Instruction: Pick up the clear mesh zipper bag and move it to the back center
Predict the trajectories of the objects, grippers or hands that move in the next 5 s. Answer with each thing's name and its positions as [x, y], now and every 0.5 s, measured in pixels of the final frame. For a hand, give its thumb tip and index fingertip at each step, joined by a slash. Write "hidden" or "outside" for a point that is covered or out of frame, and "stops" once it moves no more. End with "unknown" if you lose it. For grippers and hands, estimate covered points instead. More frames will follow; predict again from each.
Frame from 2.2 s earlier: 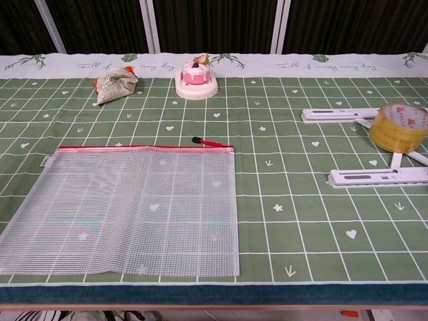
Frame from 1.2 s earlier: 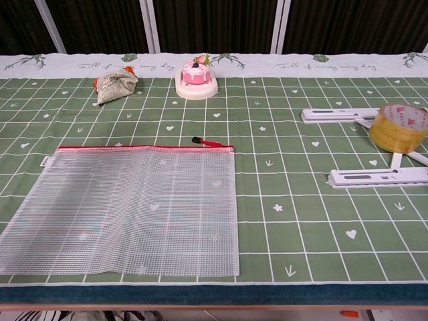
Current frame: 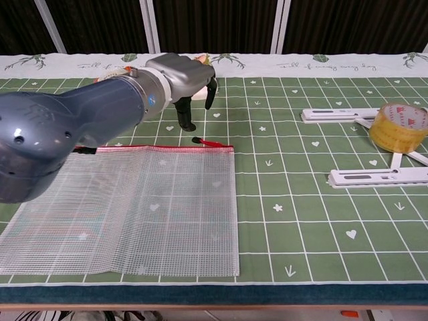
clear mesh zipper bag: [132, 207] [132, 207] [132, 207] [132, 208] [132, 208] [140, 197] [175, 163] [199, 146] [208, 144] [213, 145] [212, 144]
left robot hand: [193, 128]/[207, 108] [195, 142]/[206, 125] [192, 144]/[202, 134] [192, 145]/[198, 140] [197, 134]/[204, 129] [220, 84]/[227, 77] outside outside outside outside outside
right robot hand: outside outside outside outside outside outside [398, 82]/[393, 54] [337, 67]/[337, 50] [285, 51]/[290, 45] [270, 43]/[276, 40] [268, 44]/[275, 40]

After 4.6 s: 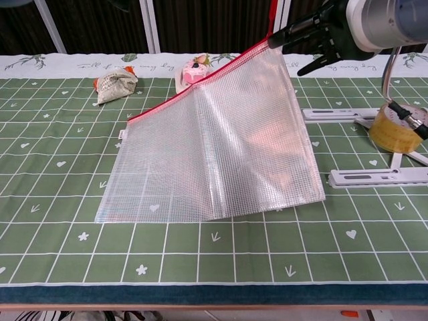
clear mesh zipper bag: [213, 145] [212, 143] [211, 143] [211, 142] [213, 138] [225, 130] [238, 123] [249, 114] [242, 89] [217, 56] [231, 46]
left robot hand: outside outside outside outside outside [200, 8]/[207, 2] [192, 14]/[200, 8] [183, 20]/[191, 14] [154, 18]/[162, 11] outside outside
right robot hand: [270, 43]/[276, 39] [268, 44]/[275, 40] [265, 42]/[272, 38] [263, 38]/[269, 34] [264, 29]/[270, 26] [268, 17]/[274, 15] [272, 9]/[277, 8] outside outside outside outside

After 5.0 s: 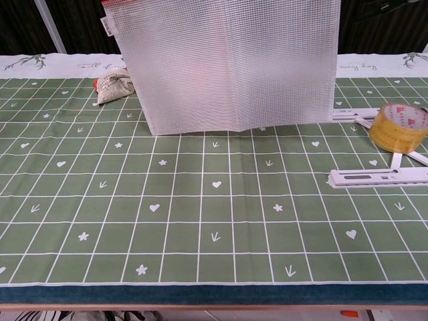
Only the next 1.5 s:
clear mesh zipper bag: [231, 46] [231, 46] [230, 59] [225, 112]

